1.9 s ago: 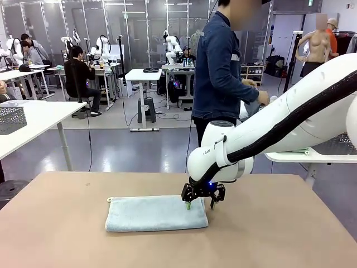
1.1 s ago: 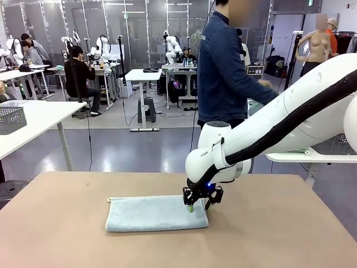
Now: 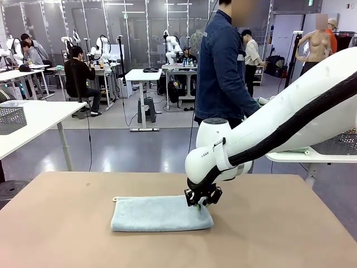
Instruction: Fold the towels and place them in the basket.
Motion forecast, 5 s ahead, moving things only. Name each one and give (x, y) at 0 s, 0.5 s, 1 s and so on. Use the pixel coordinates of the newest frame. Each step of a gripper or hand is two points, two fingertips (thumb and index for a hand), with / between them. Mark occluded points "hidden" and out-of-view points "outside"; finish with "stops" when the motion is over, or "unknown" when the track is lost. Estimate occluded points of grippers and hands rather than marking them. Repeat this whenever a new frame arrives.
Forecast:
light blue towel with loop: (162, 214) (196, 208) (186, 208) (180, 209) stops
robot's right gripper: (202, 210)/(199, 211) (227, 185)/(224, 185) (189, 182)/(186, 183) (172, 198)/(169, 199) (175, 196)/(156, 201) (177, 193)/(155, 199) (178, 193)/(153, 199) (177, 193)/(153, 199) (178, 193)/(153, 199) (198, 191)/(172, 189) (222, 200)/(202, 187)

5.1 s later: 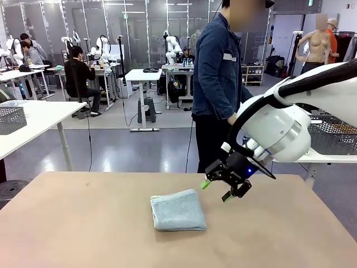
light blue towel with loop: (178, 211) (178, 211) (178, 211) (175, 211) (167, 210) (165, 209) (165, 208) (166, 208) (199, 208) (243, 209) (266, 211)
grey-blue towel: hidden hidden hidden hidden hidden (267, 128) (272, 133) (282, 138) hidden (288, 140) (288, 140)
hand on the left: (240, 123)/(239, 128) (250, 118)/(250, 124) (261, 112)/(261, 117) outside outside outside outside (295, 145)/(293, 150) outside (252, 149)/(248, 154) (249, 150)/(243, 155)
robot's right gripper: (222, 202)/(203, 189) (211, 214)/(196, 199) (203, 217)/(188, 201) (189, 213)/(181, 205) (183, 212)/(179, 208) (182, 210)/(181, 209) (182, 209)/(181, 208) (183, 207)/(182, 206) (218, 203)/(217, 202) (271, 208)/(270, 207) (301, 216)/(300, 215)

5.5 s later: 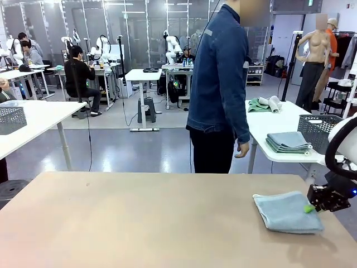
white towel: (271, 104) (271, 104) (271, 104) (271, 101) (271, 106) (235, 126) (190, 144) (173, 155) (166, 152) (154, 201) (153, 233)
hand on the left: (245, 152)/(237, 157) (239, 147)/(233, 152) (233, 142)/(228, 147) (220, 139)/(217, 144) (197, 140)/(195, 145) (178, 133)/(177, 140) (170, 130)/(169, 136) (158, 132)/(156, 138) (126, 113)/(124, 119) (97, 136)/(91, 143) (120, 194)/(122, 202)
hand on the right: outside outside (268, 94)/(273, 95) (271, 95)/(275, 95) (268, 94)/(272, 96) (225, 109)/(228, 113) (194, 127)/(196, 132) (195, 140)/(198, 145) (204, 120)/(208, 124) (207, 137)/(213, 142) (203, 206)/(210, 209)
robot's right gripper: (317, 215)/(302, 208) (325, 206)/(304, 198) (323, 204)/(303, 196) (324, 204)/(304, 196) (324, 204)/(304, 196) (328, 192)/(308, 185) outside/(351, 139) outside outside stops

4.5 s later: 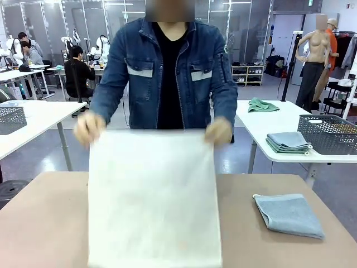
white towel: (154, 201) (153, 233) (156, 225) (157, 222) stops
hand on the left: (97, 136)/(91, 143) (120, 194)/(122, 202) (123, 187)/(125, 194) (132, 169)/(133, 178) (187, 152)/(185, 157) (211, 146)/(208, 153) (228, 142)/(224, 147) (245, 137)/(240, 142) outside outside outside
hand on the right: (207, 137)/(213, 142) (203, 206)/(210, 209) (203, 198)/(211, 201) (210, 179)/(218, 186) (214, 142)/(219, 146) (214, 131)/(217, 137) outside outside outside outside outside
robot's left gripper: outside outside outside outside outside (3, 115)/(22, 88) (36, 176)/(54, 147) (38, 178)/(55, 149) (55, 196)/(72, 171) (82, 231)/(97, 209) (81, 255)/(95, 230)
robot's right gripper: outside outside outside outside outside (316, 95)/(318, 115) (278, 153)/(283, 180) (276, 154)/(281, 181) (258, 172)/(262, 199) (233, 217)/(237, 243) (222, 234)/(225, 260)

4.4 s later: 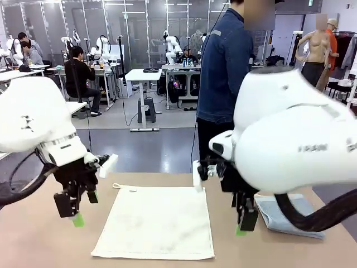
green towel: hidden hidden hidden (253, 116) (265, 118) (278, 119) (273, 121) (269, 121) (262, 121) hidden hidden
hand on the left: outside outside outside (266, 112)/(264, 117) (273, 116)/(271, 121) (281, 119)/(279, 125) (269, 126)/(266, 131) (258, 127)/(254, 131) (255, 123)/(252, 128) outside outside
robot's left gripper: (81, 225)/(96, 203) (81, 251)/(95, 227) (93, 259)/(104, 233) (98, 265)/(107, 238) (98, 267)/(107, 241) (96, 267)/(104, 241) (103, 256)/(103, 255) (104, 253)/(105, 249) (104, 251)/(104, 251) (101, 240)/(102, 240) (108, 213)/(108, 213)
robot's right gripper: (236, 209)/(240, 235) (224, 232)/(228, 258) (216, 237)/(219, 263) (213, 239)/(216, 263) (211, 242)/(214, 266) (210, 241)/(212, 265) (209, 248)/(211, 262) (208, 247)/(209, 256) (208, 248)/(208, 250) (205, 234)/(205, 236) (204, 211)/(204, 213)

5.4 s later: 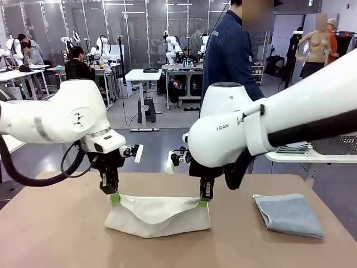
robot's left gripper: (118, 199)/(118, 199) (117, 197)/(117, 197) (114, 193)/(114, 193) (116, 200)/(117, 195) (118, 198)/(119, 188) (115, 197)/(116, 182) (107, 194)/(106, 179) (110, 198)/(109, 183) stops
robot's right gripper: (202, 204)/(202, 206) (204, 204)/(204, 205) (206, 202)/(206, 203) (206, 202)/(206, 206) (207, 190)/(204, 206) (210, 184)/(207, 202) (224, 185)/(209, 200) stops

